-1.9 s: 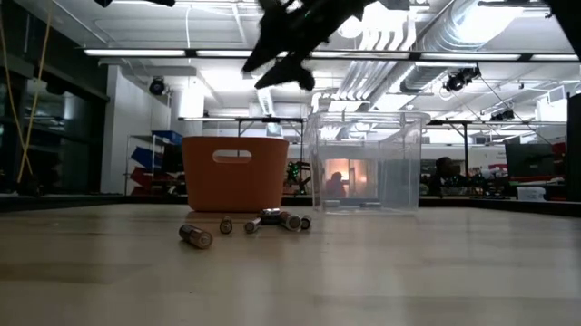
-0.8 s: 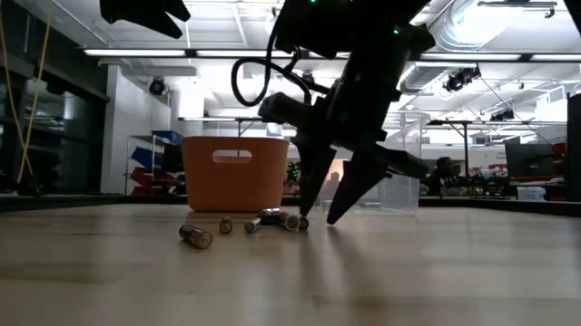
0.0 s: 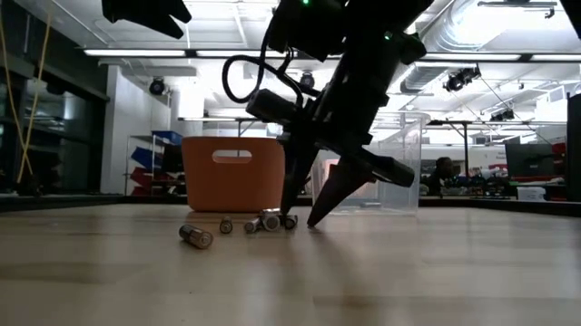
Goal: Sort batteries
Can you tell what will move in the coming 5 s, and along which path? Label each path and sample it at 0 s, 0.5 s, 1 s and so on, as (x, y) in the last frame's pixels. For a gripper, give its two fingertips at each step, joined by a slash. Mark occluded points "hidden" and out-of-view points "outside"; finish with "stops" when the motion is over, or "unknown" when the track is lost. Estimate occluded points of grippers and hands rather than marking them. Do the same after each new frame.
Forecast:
black and copper battery: (290, 222) (286, 156) (283, 90) hidden hidden hidden hidden hidden hidden hidden hidden
black and copper battery: (280, 219) (280, 219) (281, 219) (281, 219) (281, 219) (273, 192) (263, 159) (253, 125) hidden hidden hidden
robot's left gripper: (183, 33)/(190, 20) (186, 37)/(194, 24) (187, 38)/(195, 25) (200, 30)/(210, 11) (203, 30)/(213, 12) (205, 33)/(216, 15) (204, 33)/(216, 13) (204, 33)/(216, 14) (204, 34)/(217, 14) (205, 40)/(218, 19) (219, 193)/(240, 179)
robot's right gripper: (284, 217)/(307, 227) (320, 246)/(327, 248) (292, 93)/(292, 93) (256, 96)/(260, 100) (240, 31)/(247, 55) (279, 172)/(283, 177) (290, 237)/(289, 234) (266, 133)/(266, 134) (252, 112)/(255, 114) (249, 87)/(257, 102) (309, 25)/(315, 39)

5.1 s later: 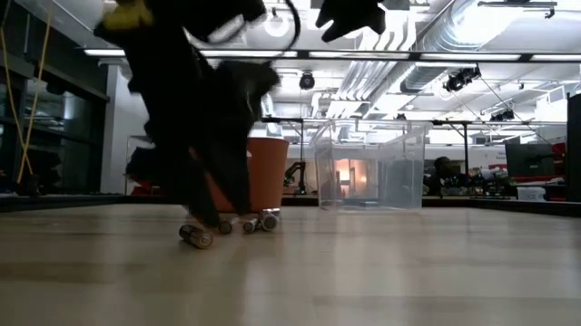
black and copper battery: (226, 225) (218, 224) (225, 160) (251, 119) hidden hidden hidden hidden hidden hidden hidden
silver and black battery: (252, 225) (253, 225) (255, 227) (274, 229) (290, 231) (296, 232) (287, 231) (280, 230) (286, 231) (279, 230) (277, 230)
silver and black battery: (269, 221) (274, 221) (286, 221) (339, 219) (399, 218) (447, 217) (419, 157) (382, 123) (389, 205) (395, 206) (396, 206)
silver and black battery: (240, 218) (229, 219) (252, 219) (321, 220) (379, 219) (422, 218) (435, 217) (440, 217) stops
robot's left gripper: (220, 224)/(245, 211) (210, 242)/(233, 237) (200, 209)/(201, 209) (271, 94)/(272, 94) (254, 122)/(254, 122) (253, 119)/(253, 119) (250, 122)/(250, 122) (253, 87)/(253, 87) (226, 1)/(226, 1) (222, 25)/(222, 25) (216, 21)/(216, 20)
robot's right gripper: (315, 27)/(322, 40) (324, 35)/(331, 47) (325, 34)/(331, 46) outside/(351, 3) (409, 146)/(421, 151) (442, 228)/(454, 227) (418, 134)/(422, 135) (371, 110)/(380, 110) (383, 83)/(398, 96) (427, 174)/(443, 169) (413, 205)/(429, 199)

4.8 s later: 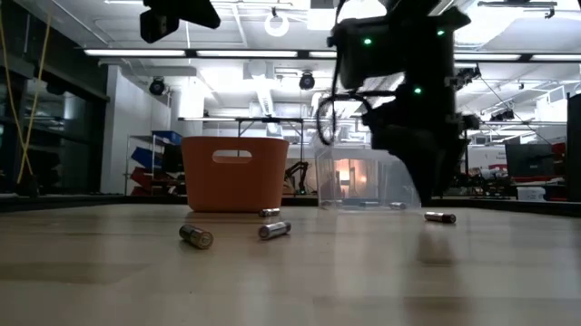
silver and black battery: (440, 217) (440, 217) (433, 217) (374, 105) (358, 183) (370, 204) (378, 205) stops
silver and black battery: (270, 213) (270, 213) (270, 213) (270, 213) (270, 213) (270, 213) (270, 213) (270, 213) (272, 212) (301, 214) (308, 215)
robot's left gripper: (219, 25)/(219, 25) (212, 16)/(212, 16) (215, 17)/(215, 17) (216, 21)/(216, 21) (215, 19)/(215, 19) (215, 20)/(215, 20) outside outside outside outside outside
robot's right gripper: (425, 204)/(440, 195) (434, 223)/(450, 218) (437, 239)/(449, 238) (355, 81)/(357, 82) (357, 98)/(368, 100) (283, 42)/(295, 62) (258, 150)/(259, 150) (265, 188)/(265, 188) (268, 204)/(268, 204) (280, 222)/(280, 222) (288, 162)/(288, 162)

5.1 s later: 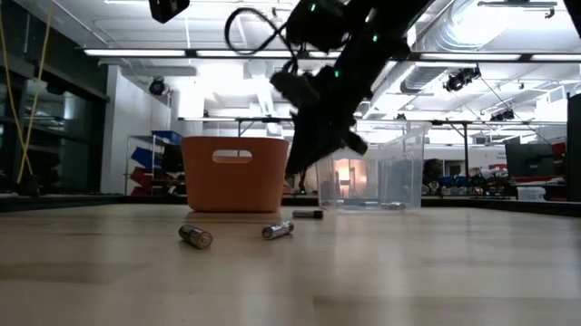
silver and black battery: (278, 230) (278, 230) (278, 230) (278, 230) (278, 230) (278, 230) (278, 230) (278, 230) (335, 228) (460, 222) (509, 219)
silver and black battery: (308, 215) (308, 215) (316, 202) (325, 192) (338, 196) (351, 200) (358, 202) stops
robot's left gripper: outside outside outside outside outside outside (205, 4)/(205, 4) (189, 12)/(189, 12) outside outside (220, 3)/(220, 3)
robot's right gripper: (287, 171)/(288, 172) (293, 193)/(305, 194) (299, 222)/(310, 221) (309, 160)/(310, 161) (358, 106)/(360, 106) (343, 105)/(353, 111) (316, 49)/(307, 66) (286, 174)/(265, 170) (302, 246)/(277, 235) (313, 218)/(307, 218) (519, 205)/(516, 205)

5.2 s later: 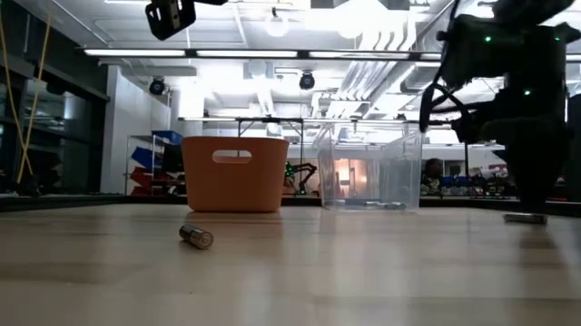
black and copper battery: (195, 236) (195, 236) (195, 236) (195, 236) (195, 236) (195, 236) (195, 236) (206, 236) (217, 199) (226, 148) hidden
silver and black battery: (526, 218) (515, 204) (469, 165) (376, 96) (366, 149) (357, 203) (353, 208) stops
robot's left gripper: (226, 1)/(226, 1) (226, 2)/(226, 2) (228, 0)/(228, 0) (227, 1)/(227, 1) (209, 43)/(209, 40) (168, 133)/(124, 117) (213, 216)/(155, 226) (205, 264)/(171, 272) (235, 159)/(234, 159) (243, 108)/(243, 108) (245, 126)/(251, 123)
robot's right gripper: (527, 213)/(534, 212) (527, 234)/(537, 232) (427, 142)/(428, 142) (369, 88)/(370, 89) (360, 100)/(375, 107) (342, 69)/(352, 83) outside outside outside outside outside

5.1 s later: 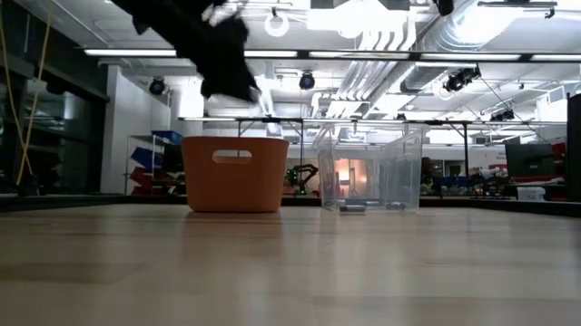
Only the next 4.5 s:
robot's left gripper: (253, 109)/(259, 102) (236, 17)/(234, 4) (176, 72)/(175, 72) (174, 69)/(174, 68) (174, 69)/(174, 68) (174, 69)/(174, 68) (174, 69)/(173, 68) (147, 85)/(147, 84) (144, 56)/(144, 56) (144, 56)/(144, 56)
robot's right gripper: outside outside outside outside (451, 7)/(451, 7) (443, 108)/(443, 108) (455, 112)/(455, 112) (452, 78)/(452, 78) (452, 84)/(452, 84) (452, 85)/(452, 85)

